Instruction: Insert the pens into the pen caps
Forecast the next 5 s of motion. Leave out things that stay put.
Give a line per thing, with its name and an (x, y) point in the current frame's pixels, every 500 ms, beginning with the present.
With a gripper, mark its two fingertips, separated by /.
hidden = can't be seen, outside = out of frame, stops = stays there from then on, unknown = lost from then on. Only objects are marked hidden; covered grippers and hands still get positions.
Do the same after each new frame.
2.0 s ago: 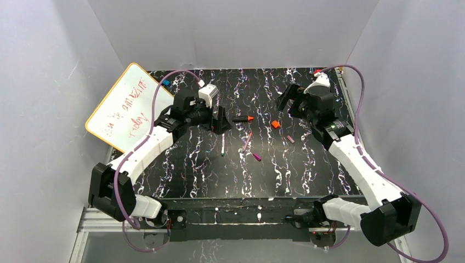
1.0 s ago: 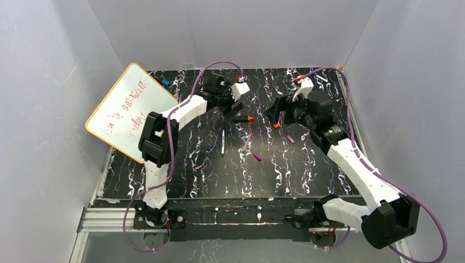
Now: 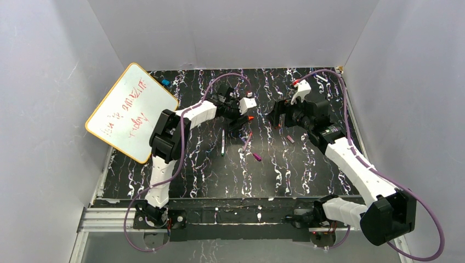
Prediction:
black highlighter with orange tip: (243, 119) (243, 119) (249, 95) (250, 88) (250, 88) (250, 88) hidden hidden hidden (248, 97) (242, 94)
robot's left gripper: (238, 116)/(241, 128) (240, 119)/(241, 121) (241, 119)/(241, 120) (212, 107)/(217, 109) (214, 96)/(221, 99) (215, 103)/(222, 107) (216, 107)/(223, 110) (216, 109)/(223, 112) (215, 110)/(222, 114) (219, 117)/(225, 120) (240, 122)/(245, 124)
robot's right gripper: (267, 115)/(285, 111) (268, 115)/(286, 111) (269, 115)/(287, 112) (258, 96)/(275, 97) (249, 83)/(264, 81) (244, 81)/(258, 78) (242, 88)/(254, 85) (242, 89)/(252, 86) (245, 91)/(249, 90) (249, 99)/(253, 98) (239, 92)/(243, 91)

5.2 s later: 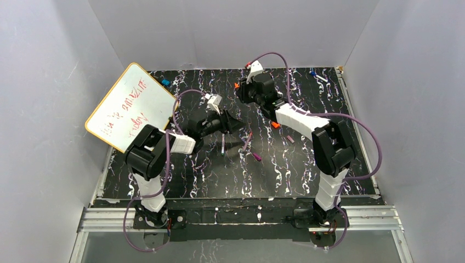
black highlighter with orange tip: (240, 93) (240, 98) (234, 99) (235, 99) (235, 101) (235, 101) (235, 104) (235, 108) (235, 110) (229, 113) (223, 115)
robot's left gripper: (240, 121)/(245, 123) (236, 119)/(241, 118) (238, 111)/(243, 110) (239, 109)/(243, 108) (241, 109)/(242, 108) (242, 109)/(243, 109) (241, 113)/(242, 112) (239, 115)/(240, 115) (237, 123)/(237, 123) (232, 123)/(233, 124) (223, 127)/(225, 128)
robot's right gripper: (238, 92)/(242, 91) (236, 97)/(240, 96) (231, 99)/(236, 97) (233, 98)/(237, 97) (233, 102)/(237, 101) (233, 103)/(238, 101) (228, 106)/(240, 102) (253, 101)/(265, 99) (266, 100)/(277, 99) (270, 116)/(281, 113) (271, 120)/(282, 117)

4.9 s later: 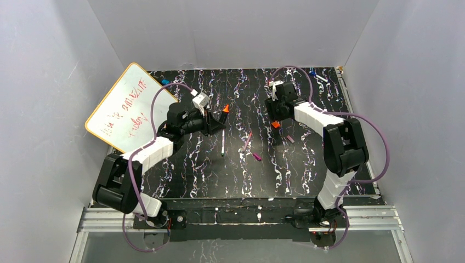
black highlighter with orange tip: (224, 115) (222, 119) (220, 123) (219, 126) (220, 128) (222, 130) stops
orange pen cap: (276, 124) (276, 124) (276, 124) (276, 124) (276, 124) (276, 124) (277, 121) (277, 113) (268, 125) (263, 130) (265, 131)
robot's left gripper: (224, 125)/(226, 126) (223, 126)/(225, 128) (221, 130)/(222, 131) (221, 136)/(222, 137) (222, 139)/(223, 140) (222, 140)/(223, 141) (222, 140)/(223, 142) stops
robot's right gripper: (271, 119)/(281, 116) (275, 106)/(285, 112) (272, 121)/(272, 131) (274, 121)/(273, 130) (277, 116)/(275, 127) (277, 120)/(276, 123) (277, 120)/(277, 122) (279, 111)/(279, 113) (269, 122)/(270, 124) (262, 128)/(264, 129) (266, 131)/(268, 131)

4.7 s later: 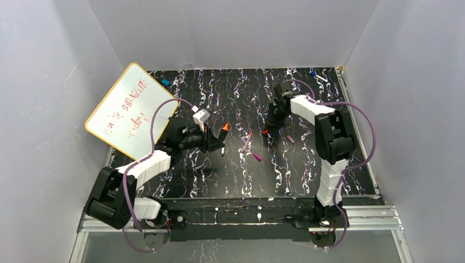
black highlighter with orange tip: (224, 133) (224, 132) (224, 133) (224, 133) (226, 132) (232, 128) (237, 125) (240, 122) (242, 119) (243, 116) (244, 113)
orange pen cap: (265, 131) (266, 131) (264, 130) (262, 130) (259, 123) (254, 110) (249, 96) stops
robot's left gripper: (223, 143)/(225, 144) (223, 143)/(225, 144) (223, 143)/(225, 144) (223, 144)/(224, 145) (223, 145)/(224, 146) (233, 142)/(233, 143) (241, 137)/(241, 138) (244, 129)/(244, 129) (246, 130)/(246, 130) (248, 128)/(248, 128) (250, 124)/(250, 124)
robot's right gripper: (265, 130)/(267, 131) (265, 130)/(267, 130) (263, 130)/(265, 130) (259, 130)/(262, 131) (260, 130)/(261, 130) (249, 102)/(250, 102) (245, 95)/(245, 95) (242, 99)/(242, 99) (242, 99)/(242, 99) (244, 101)/(244, 101) (245, 102)/(245, 101)

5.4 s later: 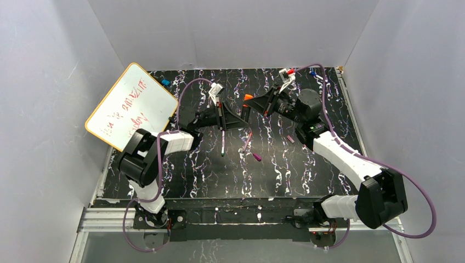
black highlighter with orange tip: (246, 110) (243, 106) (241, 103) (239, 102) (237, 101) (236, 104) (235, 101) (235, 99) (236, 102) stops
orange pen cap: (248, 98) (248, 95) (245, 92) (241, 91) (237, 90) (236, 93) (235, 92) (234, 89) (236, 93) stops
robot's left gripper: (250, 123)/(249, 124) (242, 115)/(241, 116) (243, 112)/(242, 113) (245, 110)/(244, 110) (243, 110)/(242, 111) (242, 114)/(241, 116) (241, 113)/(241, 114) (242, 112)/(242, 114) (242, 109)/(242, 110) (243, 113)/(243, 115) (243, 113)/(243, 115)
robot's right gripper: (245, 101)/(245, 101) (245, 98)/(246, 98) (241, 93)/(241, 93) (237, 90)/(238, 90) (236, 91)/(236, 91) (234, 96)/(235, 96) (230, 106)/(235, 103) (235, 108)/(242, 104) (237, 105)/(243, 100) (234, 84)/(239, 78) (231, 89)/(236, 83)

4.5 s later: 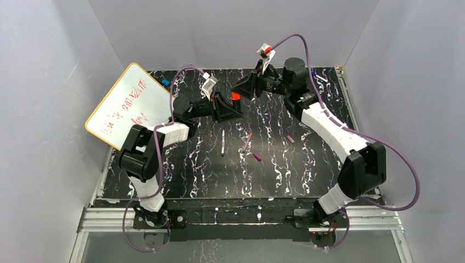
black highlighter with orange tip: (237, 104) (237, 104) (237, 105) (237, 102) (238, 99) (235, 97) (234, 95) (234, 95) (231, 91) (226, 85) (229, 115)
orange pen cap: (236, 95) (236, 95) (236, 96) (237, 92) (237, 88) (236, 87) (235, 87) (235, 86) (232, 83) (226, 78) (228, 109)
robot's left gripper: (243, 113)/(243, 115) (243, 113)/(243, 115) (243, 113)/(243, 115) (244, 113)/(243, 114) (242, 106)/(241, 108) (238, 103)/(238, 105) (238, 100)/(238, 102) (237, 100)/(238, 102) (234, 91)/(234, 93) (229, 86)/(228, 89) (226, 76)/(226, 78)
robot's right gripper: (232, 88)/(236, 82) (230, 88)/(234, 82) (230, 91)/(232, 89) (231, 91)/(231, 90) (232, 86)/(232, 85) (230, 85)/(231, 84) (229, 85)/(230, 84) (229, 87)/(230, 86) (225, 81)/(226, 80) (219, 81)/(219, 80) (220, 106)/(220, 104)

